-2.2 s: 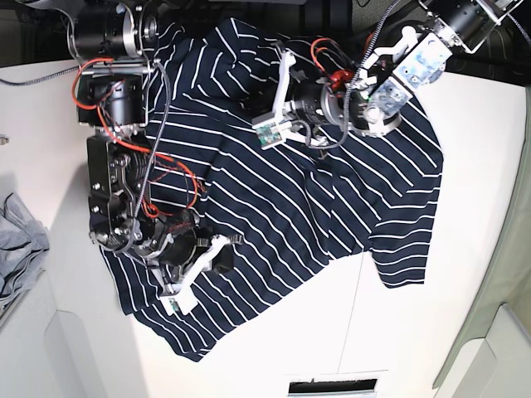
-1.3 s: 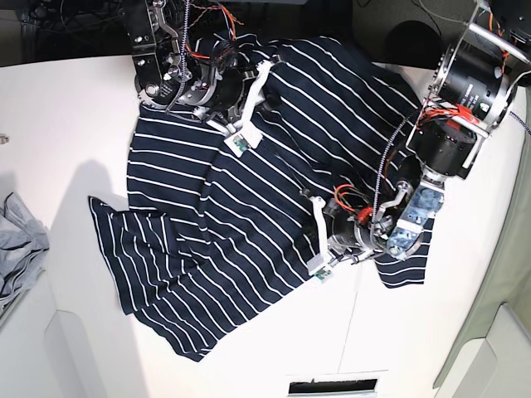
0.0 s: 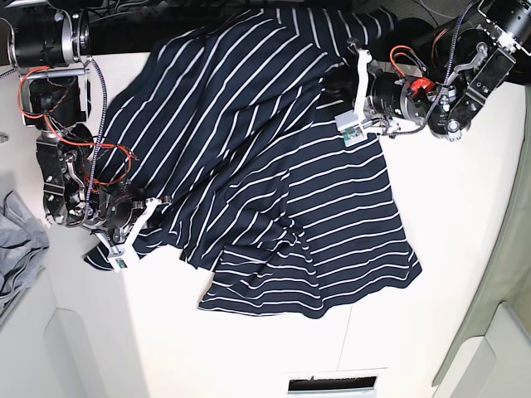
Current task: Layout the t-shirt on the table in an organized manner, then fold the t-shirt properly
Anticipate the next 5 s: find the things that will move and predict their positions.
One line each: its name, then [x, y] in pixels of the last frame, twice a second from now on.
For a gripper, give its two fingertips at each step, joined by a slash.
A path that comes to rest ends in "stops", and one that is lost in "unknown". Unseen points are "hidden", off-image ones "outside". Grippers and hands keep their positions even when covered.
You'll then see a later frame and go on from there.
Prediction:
navy striped t-shirt: [256, 166] [256, 176] [248, 186] [241, 197] [236, 204] [234, 205] [232, 206] [232, 206] [234, 207] [240, 211] [250, 216]
robot's left gripper: [322, 86]/[322, 85] [355, 233]/[355, 232] [366, 255]/[365, 254] [461, 219]/[460, 219] [425, 194]/[425, 194] [460, 190]/[460, 189] [436, 160]/[435, 160] [460, 183]/[460, 183] [436, 160]/[435, 159] [436, 125]/[435, 124] [412, 115]/[412, 114]
robot's right gripper: [160, 228]/[159, 228] [201, 213]/[200, 213] [224, 137]/[223, 137] [159, 173]/[159, 173] [136, 250]/[136, 250] [143, 191]/[143, 191] [138, 151]/[138, 151] [137, 153]/[137, 153] [135, 149]/[134, 149] [128, 214]/[128, 214] [174, 247]/[173, 246]

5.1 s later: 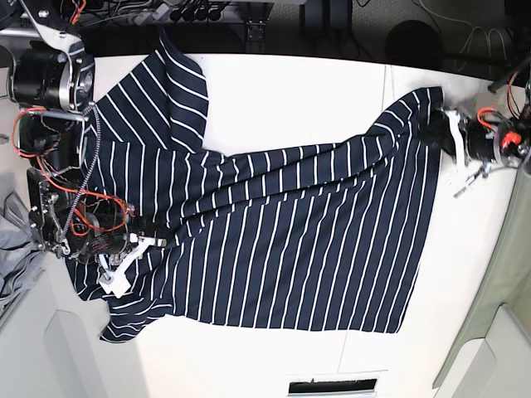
navy striped t-shirt: [252, 217] [252, 217] [251, 211] [250, 207] [248, 207] [247, 207] [247, 207] [247, 207] [247, 207] [247, 201] [247, 211]
robot's left gripper: [416, 144]/[416, 144] [388, 253]/[388, 253] [381, 248]/[380, 248] [392, 252]/[391, 252] [429, 225]/[419, 220] [438, 149]/[427, 142] [459, 128]/[445, 123] [437, 101]/[421, 95] [426, 105]/[425, 105] [459, 121]/[458, 121] [473, 165]/[472, 164]
robot's right gripper: [167, 246]/[166, 246] [150, 209]/[149, 209] [137, 171]/[137, 171] [115, 179]/[114, 179] [79, 156]/[79, 156] [54, 94]/[39, 91] [88, 91]/[71, 90] [130, 93]/[115, 90] [126, 87]/[125, 87] [112, 73]/[111, 73] [87, 130]/[86, 130]

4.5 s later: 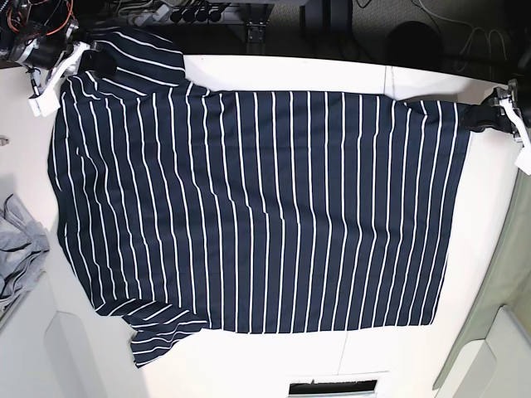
navy striped t-shirt: [247, 201] [247, 211] [248, 233] [248, 242] [247, 243] [248, 241] [249, 239] [249, 216] [248, 184] [247, 172] [247, 169]
robot's left gripper: [459, 121]/[458, 121] [473, 165]/[472, 164] [440, 207]/[439, 207] [446, 202]/[433, 195] [458, 202]/[444, 197] [440, 189]/[420, 185] [419, 189]/[418, 189] [436, 156]/[435, 155] [445, 109]/[444, 108] [459, 129]/[449, 122] [456, 175]/[441, 162]
robot's right gripper: [112, 73]/[111, 73] [87, 130]/[86, 130] [90, 219]/[90, 219] [113, 223]/[95, 217] [50, 200]/[33, 190] [58, 171]/[43, 159] [100, 174]/[99, 173] [84, 137]/[82, 137] [81, 98]/[79, 97] [37, 119]/[24, 113] [18, 219]/[5, 211]

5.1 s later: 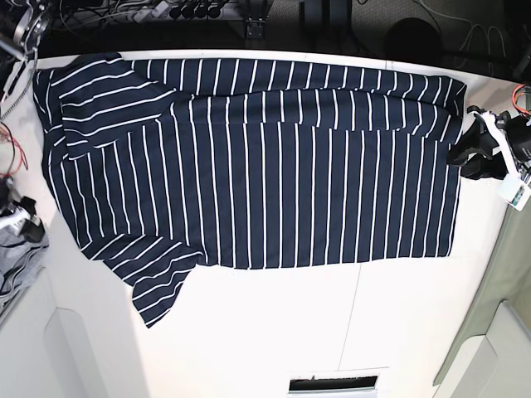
navy striped t-shirt: [247, 168] [247, 170] [247, 170] [247, 169] [247, 169] [251, 151] [248, 139] [247, 131] [247, 129] [250, 128] [252, 125]
robot's left gripper: [458, 176]/[443, 163] [482, 215]/[467, 211] [438, 238]/[423, 241] [430, 240]/[419, 243] [421, 239]/[421, 239] [467, 227]/[466, 227] [453, 170]/[453, 169] [438, 157]/[437, 156] [438, 157]/[437, 157] [436, 159]/[435, 159] [445, 163]/[445, 163]
robot's right gripper: [36, 240]/[22, 233] [62, 213]/[47, 207] [65, 212]/[51, 205] [88, 232]/[74, 225] [83, 231]/[82, 230] [63, 215]/[62, 214] [61, 174]/[55, 173] [86, 234]/[61, 229] [143, 238]/[119, 231] [178, 224]/[177, 224] [129, 187]/[127, 187]

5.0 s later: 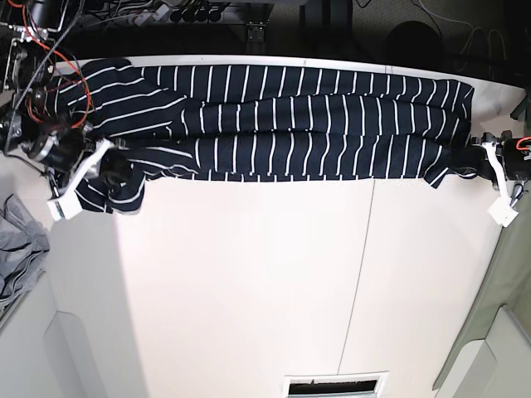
navy striped t-shirt: [252, 125] [254, 123] [256, 121] [256, 120] [254, 120] [251, 120] [265, 124] [279, 128] [278, 129] stops
robot's left gripper: [445, 163]/[445, 163] [451, 145]/[445, 141] [478, 169]/[464, 163] [479, 139]/[460, 137] [459, 134]/[442, 133] [429, 126]/[419, 125] [458, 145]/[456, 145] [473, 168]/[471, 167] [494, 149]/[479, 148] [474, 148]/[460, 149] [460, 154]/[458, 154]
robot's right gripper: [129, 187]/[127, 187] [123, 131]/[104, 135] [124, 142]/[99, 147] [125, 149]/[101, 154] stops

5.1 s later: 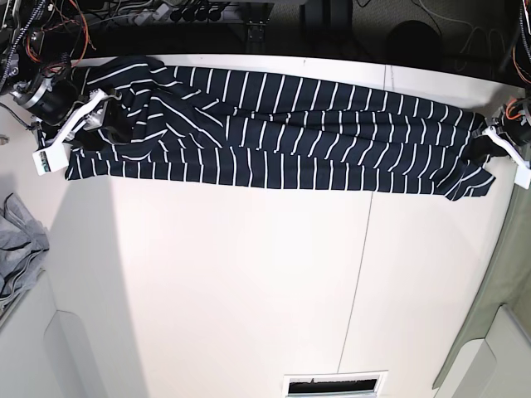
navy striped t-shirt: [275, 130] [246, 130] [227, 127] [228, 127] [229, 127] [229, 127] [228, 127] [226, 129] stops
robot's left gripper: [466, 162]/[463, 162] [393, 174]/[391, 172] [306, 140]/[291, 126] [285, 141]/[271, 124] [359, 176]/[343, 164] [398, 166]/[382, 159] [406, 171]/[391, 164] stops
robot's right gripper: [126, 146]/[102, 151] [126, 146]/[102, 151] [126, 146]/[101, 151] [78, 162]/[55, 162] [59, 140]/[35, 134] [101, 133]/[78, 127] [55, 164]/[35, 158] [120, 156]/[120, 156] [117, 149]/[117, 149] [53, 178]/[53, 178] [71, 149]/[51, 139]

